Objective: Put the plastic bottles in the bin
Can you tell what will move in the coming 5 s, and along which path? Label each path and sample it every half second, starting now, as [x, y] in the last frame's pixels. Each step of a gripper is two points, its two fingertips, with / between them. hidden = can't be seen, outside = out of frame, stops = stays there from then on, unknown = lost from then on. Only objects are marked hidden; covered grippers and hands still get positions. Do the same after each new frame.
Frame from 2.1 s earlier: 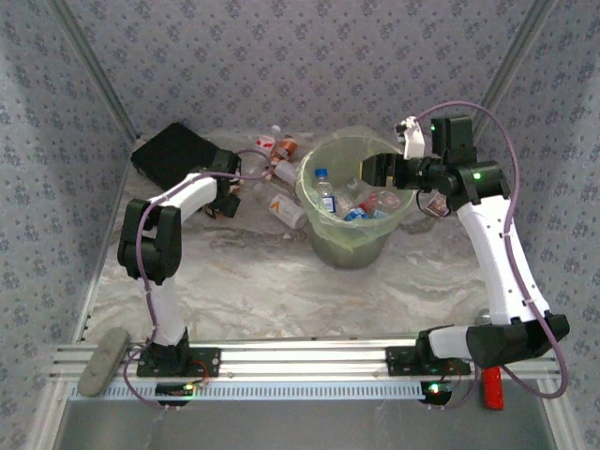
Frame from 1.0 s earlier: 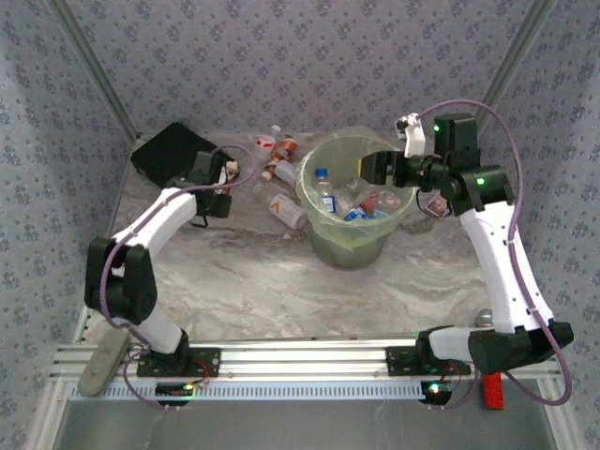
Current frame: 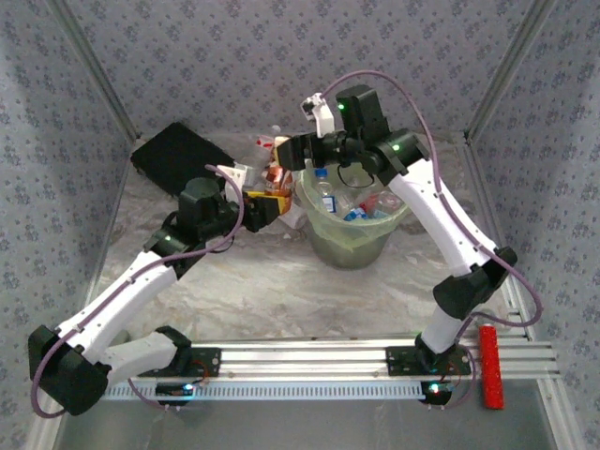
brown coffee bottle: [278, 178] [277, 176] [275, 174] [308, 149] [353, 150] [351, 188] [343, 207] stops
robot's left gripper: [270, 197]/[281, 200] [271, 199]/[281, 202] [261, 194]/[280, 199] [240, 201]/[268, 208] [235, 216]/[264, 213] [236, 228]/[264, 216] [238, 224]/[265, 211] [246, 227]/[271, 210] [260, 232]/[277, 208] [277, 226]/[293, 202] [287, 223]/[297, 205]
robot's right gripper: [277, 155]/[298, 150] [273, 158]/[287, 155] [271, 157]/[280, 155] [294, 130]/[303, 127] [366, 123]/[376, 122] [349, 172]/[357, 171] [334, 196]/[343, 195] [330, 191]/[349, 188] [344, 164]/[367, 163] [363, 163]/[387, 162] [368, 164]/[392, 163]

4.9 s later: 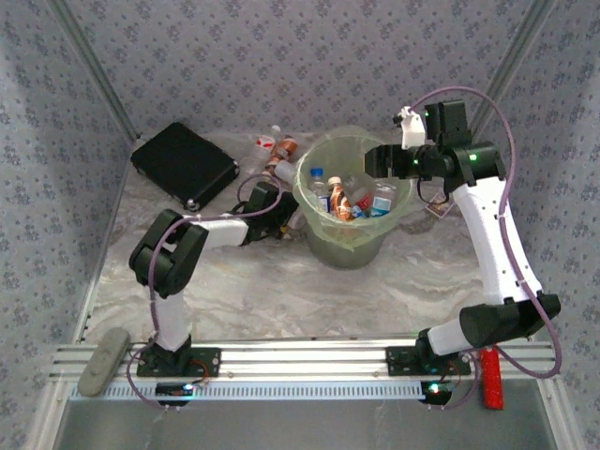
white-labelled bottle with orange logo: [282, 206] [277, 202] [251, 174] [260, 188] [262, 187] [274, 180] [326, 153] [360, 152] [360, 184] [358, 196] [359, 198]
robot's left gripper: [286, 224]/[297, 204] [283, 219]/[293, 204] [253, 198]/[268, 191] [258, 208]/[271, 210] [263, 206]/[276, 210] [259, 203]/[279, 209] [250, 210]/[276, 214] [251, 216]/[277, 216] [252, 219]/[278, 219] [252, 222]/[277, 221] [249, 224]/[275, 220]
robot's right gripper: [368, 163]/[392, 163] [370, 164]/[394, 164] [331, 166]/[352, 158] [263, 172]/[283, 161] [249, 177]/[266, 171] [251, 171]/[265, 165] [302, 124]/[319, 119] [349, 141]/[368, 138] [347, 172]/[365, 170] [347, 187]/[365, 184] [344, 179]/[368, 175]

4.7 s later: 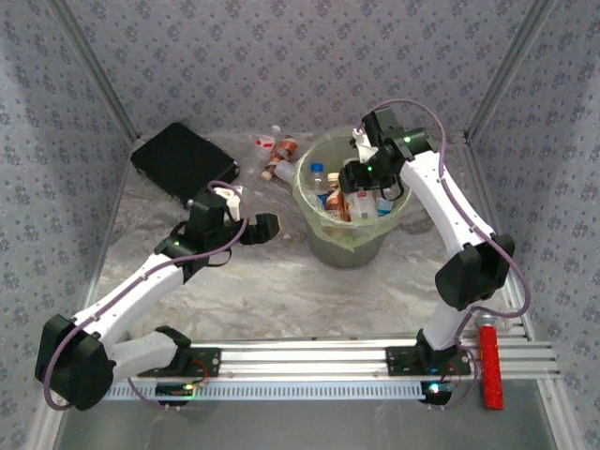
clear bottle with red label and white cap: [262, 152] [262, 152] [262, 152] [262, 152] [263, 151] [261, 150] [253, 148] [241, 145] [260, 161] [260, 159] [295, 145]
robot's left gripper: [251, 222]/[277, 221] [247, 224]/[273, 218] [245, 190]/[271, 185] [241, 168]/[269, 167] [245, 161]/[269, 163] [248, 164]/[264, 166] [241, 168]/[256, 169] [230, 174]/[245, 174] [250, 195]/[263, 198] [250, 194]/[265, 197] [233, 205]/[261, 205]
robot's right gripper: [346, 187]/[365, 184] [343, 173]/[368, 169] [351, 166]/[376, 162] [351, 178]/[375, 175] [351, 180]/[374, 177] [351, 180]/[374, 177] [351, 174]/[374, 172] [319, 148]/[342, 145] [266, 148]/[291, 147] [258, 151]/[272, 151] [274, 126]/[288, 120]

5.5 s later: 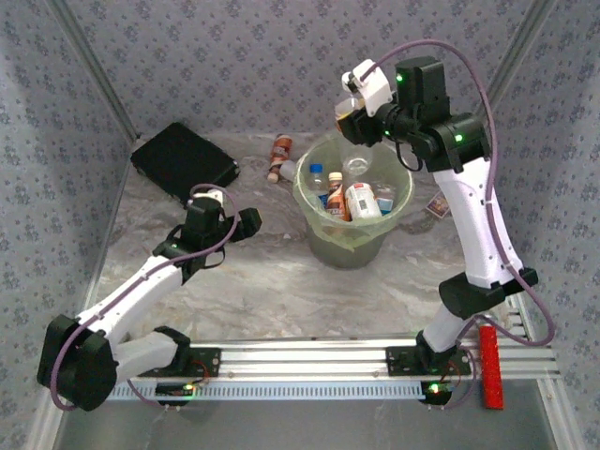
clear bottle with red label and white cap: [352, 133] [371, 161] [363, 167] [358, 166] [352, 166] [357, 171] [362, 176] [365, 180] [363, 181] [360, 183] [360, 188]
robot's left gripper: [230, 223]/[256, 215] [232, 225]/[256, 216] [231, 225]/[255, 216] [231, 225]/[255, 216] [233, 227]/[257, 218] [232, 227]/[256, 218] [235, 223]/[259, 214] [242, 204]/[267, 197] [249, 189]/[274, 183] [255, 183]/[278, 177] [258, 176]/[278, 171]
robot's right gripper: [342, 120]/[359, 107] [354, 149]/[367, 136] [340, 157]/[350, 143] [341, 173]/[357, 151] [346, 157]/[368, 137] [337, 164]/[349, 151] [347, 158]/[361, 143] [346, 171]/[368, 150] [358, 166]/[376, 155] [365, 142]/[392, 130] [372, 154]/[399, 145]

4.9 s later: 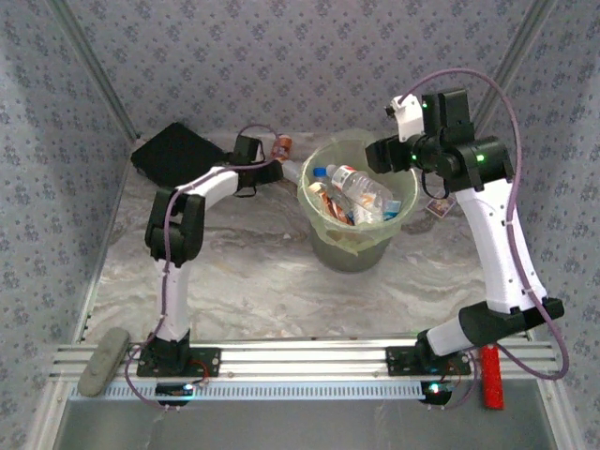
brown coffee bottle: [278, 157] [277, 157] [269, 154] [257, 156] [259, 155] [267, 151] [268, 152] [317, 152] [365, 153] [399, 159] [386, 183]
robot's left gripper: [257, 177]/[277, 172] [262, 176]/[277, 173] [265, 177]/[273, 175] [253, 182]/[261, 181] [257, 186]/[265, 185] [267, 186]/[275, 186] [267, 187]/[278, 187] [251, 183]/[277, 183] [248, 195]/[273, 187] [260, 197]/[284, 187] [258, 198]/[282, 188]
robot's right gripper: [372, 152]/[399, 143] [373, 156]/[399, 148] [373, 157]/[400, 149] [368, 150]/[394, 143] [305, 141]/[331, 135] [258, 142]/[282, 137] [259, 142]/[275, 139] [276, 117]/[291, 113] [390, 109]/[410, 108] [390, 149]/[408, 147] [367, 175]/[391, 172]

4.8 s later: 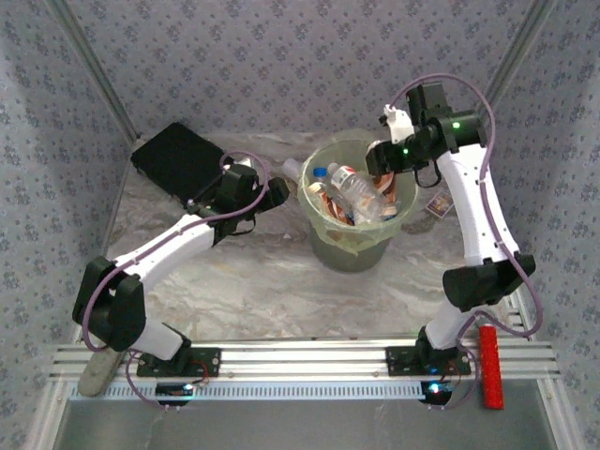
brown coffee bottle: [383, 178] [390, 190] [395, 197] stops
clear bottle with red cap: [303, 179] [303, 179] [303, 179] [303, 179] [303, 179] [303, 179] [299, 181] [278, 165] [262, 141] [300, 138] [334, 144]
robot's left gripper: [259, 199]/[282, 188] [259, 199]/[283, 188] [261, 203]/[284, 192] [269, 204]/[291, 192] [278, 201]/[298, 185] [284, 189]/[303, 170] [285, 181]/[295, 169] [267, 178]/[275, 169] [216, 132]/[226, 121] [287, 122]/[303, 118] [335, 129]/[353, 127]
robot's right gripper: [372, 167]/[391, 164] [369, 158]/[397, 152] [345, 192]/[363, 188] [362, 165]/[383, 162] [384, 170]/[401, 170] [383, 162]/[402, 163] [384, 160]/[404, 160] [375, 157]/[393, 156] [375, 144]/[394, 143] [396, 151]/[416, 152] [400, 155]/[420, 157]

